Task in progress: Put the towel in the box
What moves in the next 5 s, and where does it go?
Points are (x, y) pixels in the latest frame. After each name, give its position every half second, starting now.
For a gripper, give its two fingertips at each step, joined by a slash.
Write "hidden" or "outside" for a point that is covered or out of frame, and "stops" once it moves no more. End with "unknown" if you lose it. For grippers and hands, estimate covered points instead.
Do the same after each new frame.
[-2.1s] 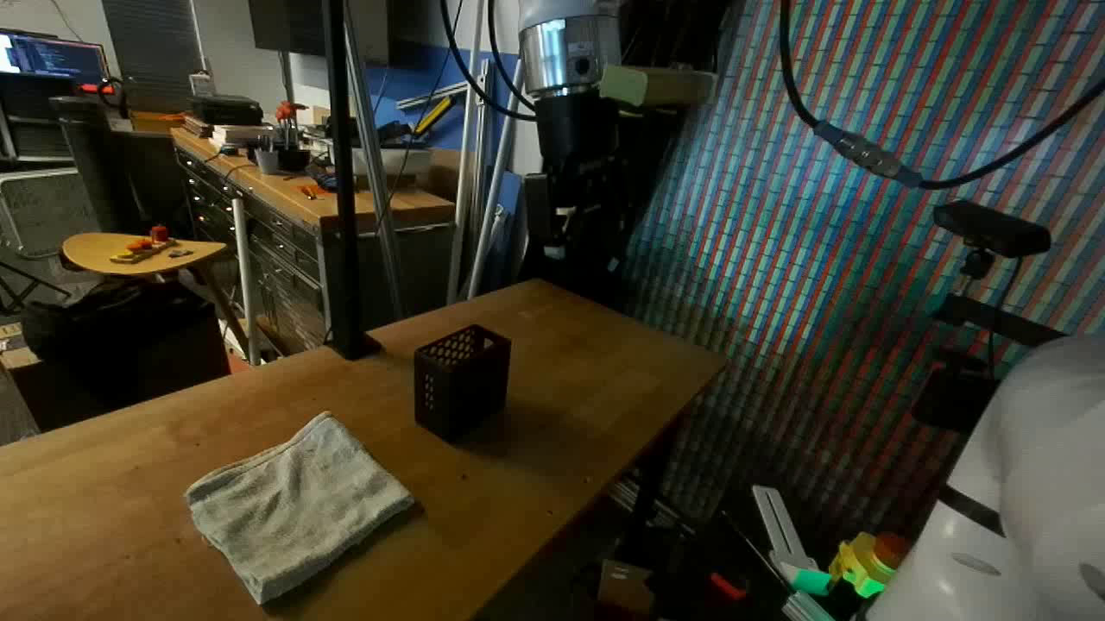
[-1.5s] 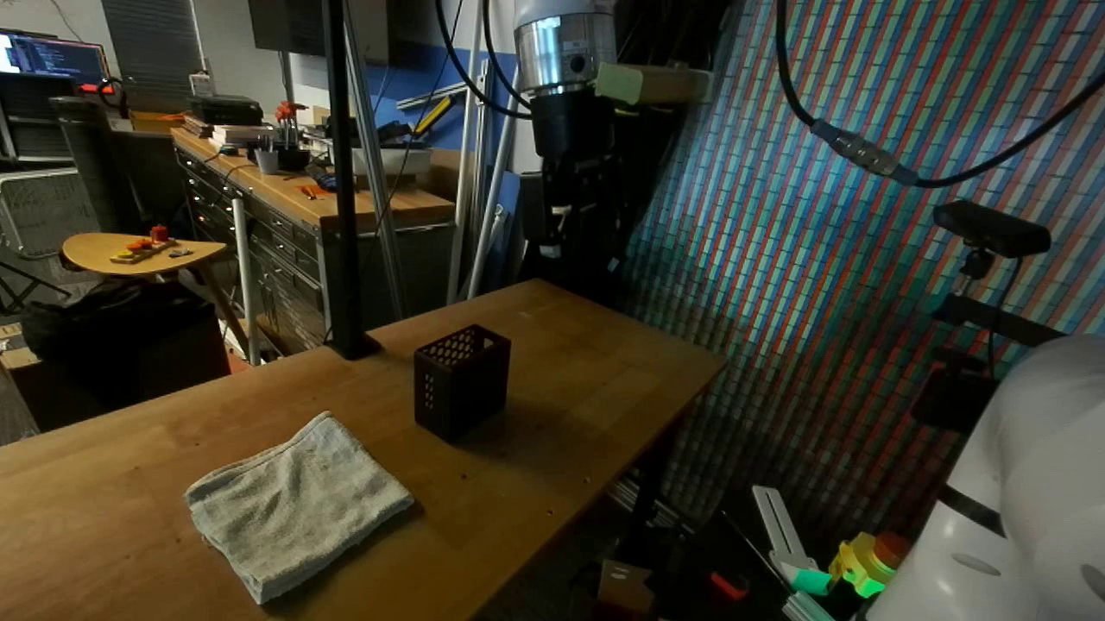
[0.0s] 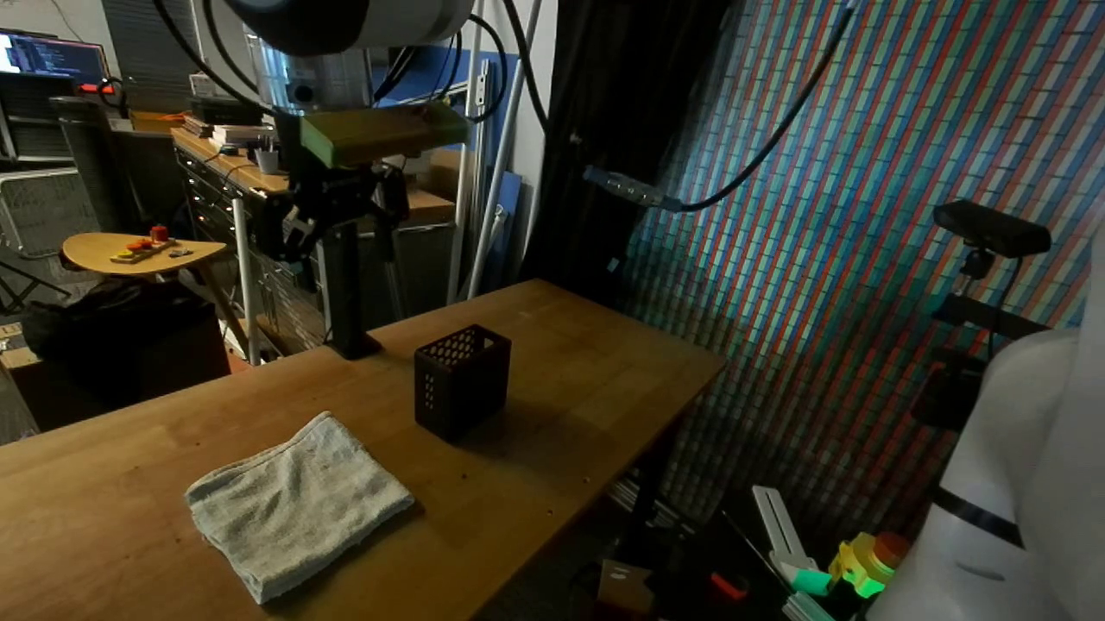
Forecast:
light grey towel: (297, 504) (297, 504) (297, 504) (297, 504) (297, 504) (288, 514) (271, 528) (255, 538) (248, 523) (280, 421) (393, 337)
gripper: (384, 258)/(314, 286) (346, 302)/(281, 339) (327, 353)/(266, 393) (327, 410)/(270, 455) (301, 457)/(243, 509) (307, 478)/(253, 533) (272, 512)/(235, 550) (256, 533)/(246, 544) (242, 511)/(236, 517) (274, 415)/(268, 420) (390, 321)/(386, 325)

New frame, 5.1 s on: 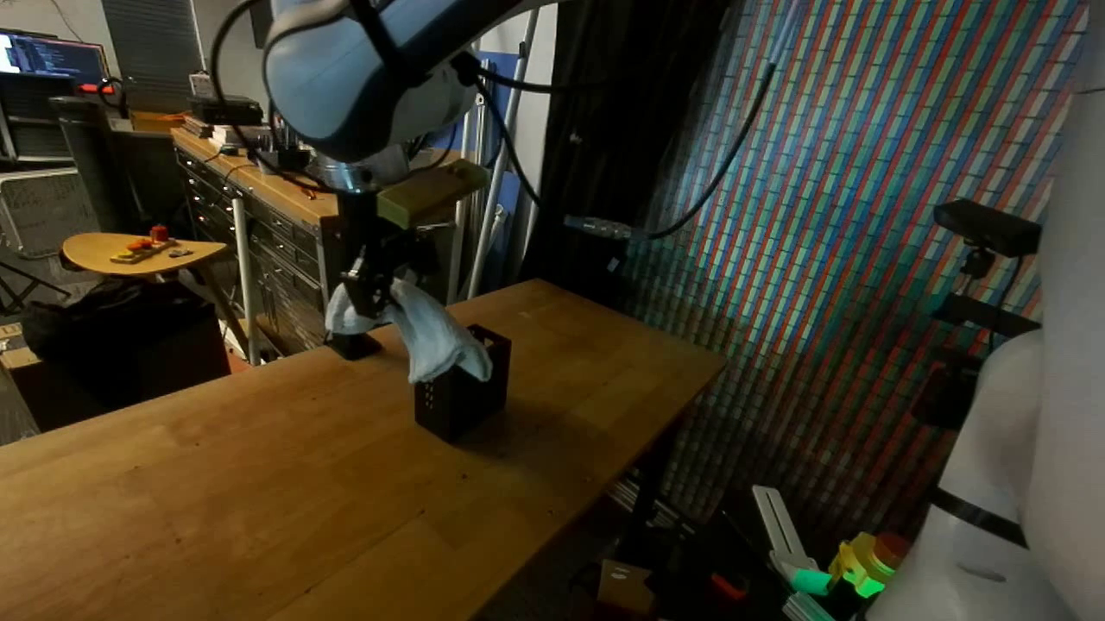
light grey towel: (411, 326) (483, 309) (471, 314) (478, 337) (455, 348) stops
gripper: (408, 315)/(404, 318) (483, 297)/(480, 300) (471, 304)/(469, 307) (479, 327)/(476, 329) (444, 362)/(441, 364) (438, 374)/(434, 376) (444, 367)/(430, 374) (453, 334)/(422, 351) (455, 314)/(425, 334) (447, 313)/(434, 323) (435, 313)/(432, 315)

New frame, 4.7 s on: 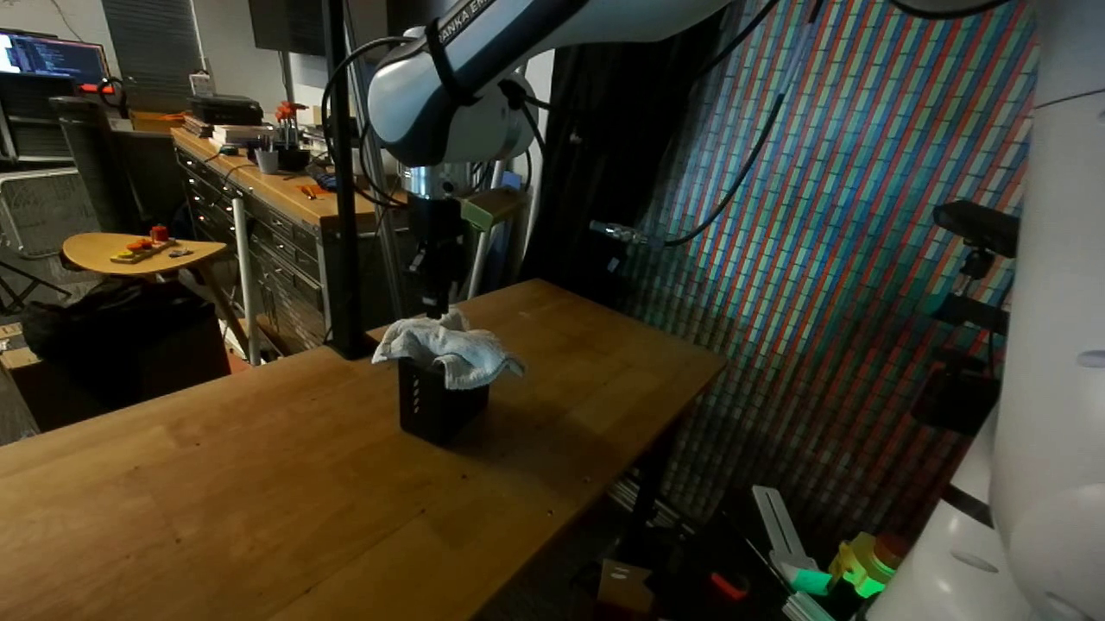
light grey towel: (447, 350) (447, 350) (447, 350) (447, 351) (440, 360) (433, 367) stops
gripper: (443, 311)/(436, 317) (432, 316)/(429, 318) (440, 322)/(438, 325) (448, 332)/(446, 334) (446, 371)/(444, 373) (431, 399)/(428, 402) (428, 401)/(425, 404) (427, 384)/(424, 386) (432, 342)/(429, 345) (449, 324)/(445, 328) (482, 324)/(477, 330)

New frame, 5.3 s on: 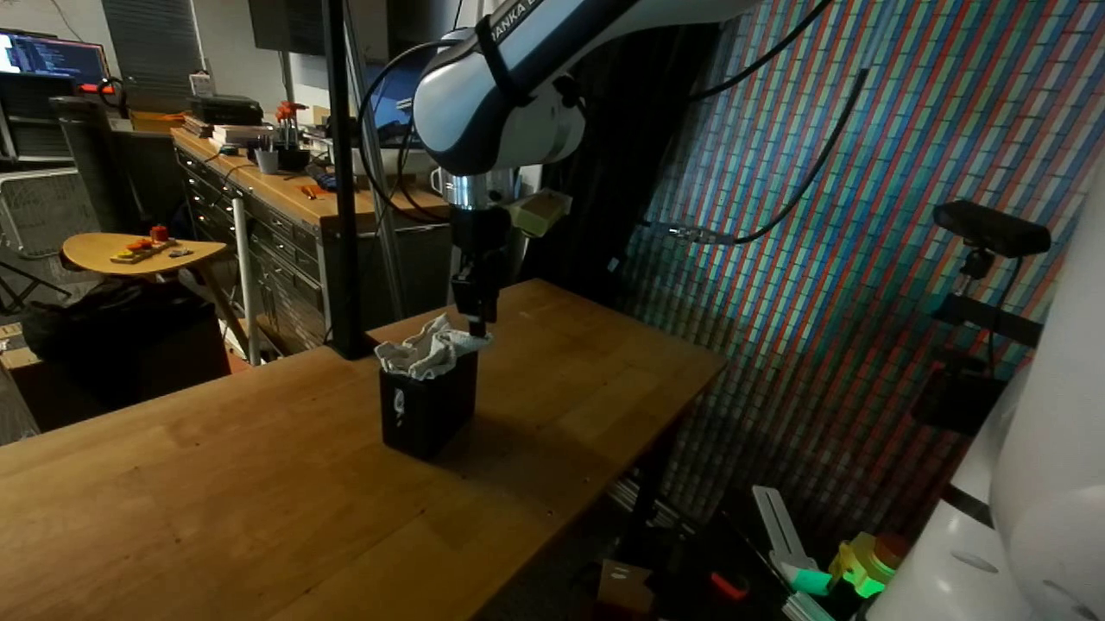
light grey towel: (428, 366) (428, 366) (428, 366) (426, 366) (426, 365) (425, 364) (421, 366) (422, 375) (423, 389) (420, 407) (420, 406)
gripper: (490, 321)/(480, 334) (492, 326)/(483, 339) (492, 323)/(478, 343) (487, 329)/(474, 351) (478, 342)/(473, 351) (455, 323)/(452, 327) (419, 339)/(417, 343) (419, 352)/(417, 356) (427, 388)/(424, 392) (427, 419)/(424, 422) (427, 418)/(423, 422)

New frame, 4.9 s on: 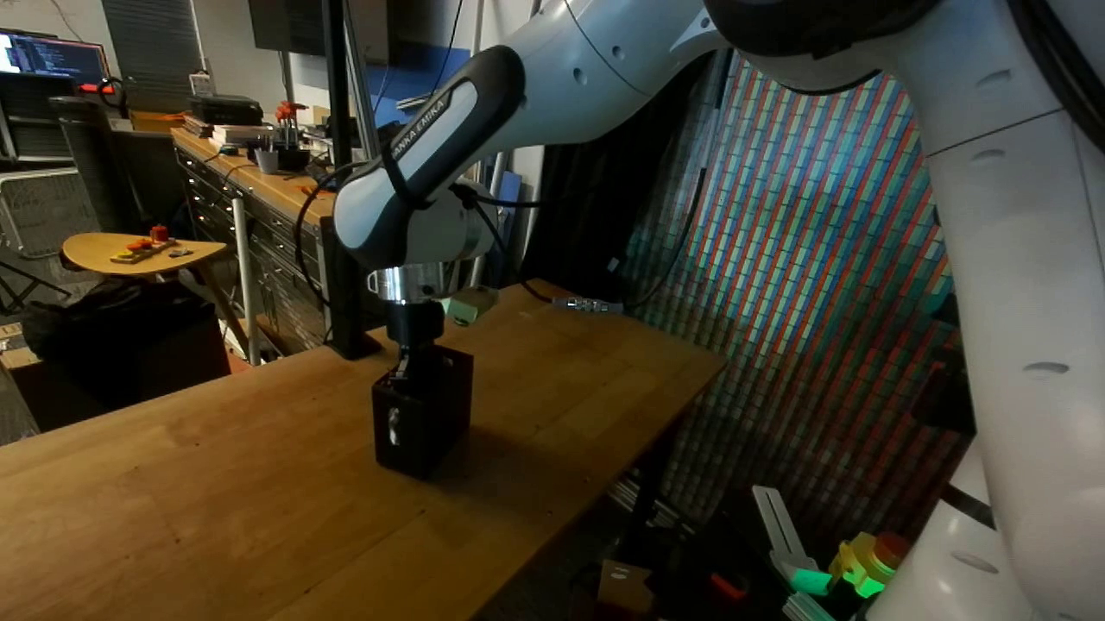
gripper: (426, 420)/(423, 424) (432, 379)/(419, 394) (439, 347)/(427, 362) (428, 359)/(426, 361) (436, 363)/(433, 366) (437, 358)/(434, 361) (440, 344)/(438, 348) (442, 351)/(440, 354) (446, 355)/(444, 359) (446, 365)/(444, 368) (446, 365)/(444, 368)

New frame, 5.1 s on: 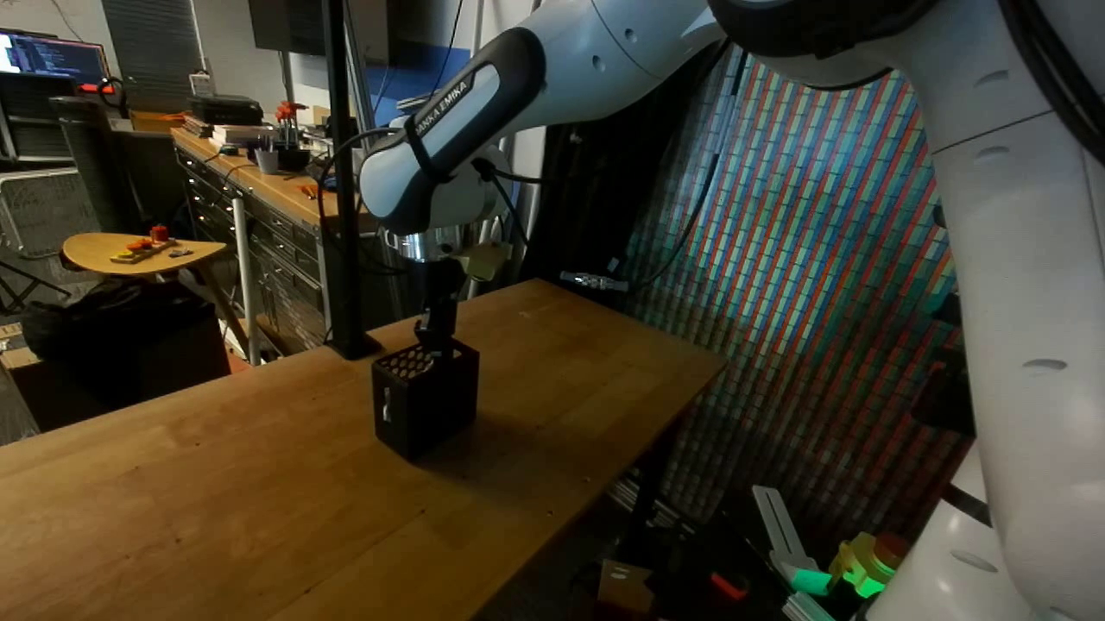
gripper: (446, 365)/(444, 368) (445, 370)/(442, 374) (435, 380)/(431, 384) (442, 382)/(438, 386) (441, 381)/(436, 385) (446, 374)/(441, 378) (443, 382)/(438, 385) (431, 391)/(426, 395) (429, 392)/(423, 395) (434, 390)/(428, 393) (446, 380)/(441, 384)

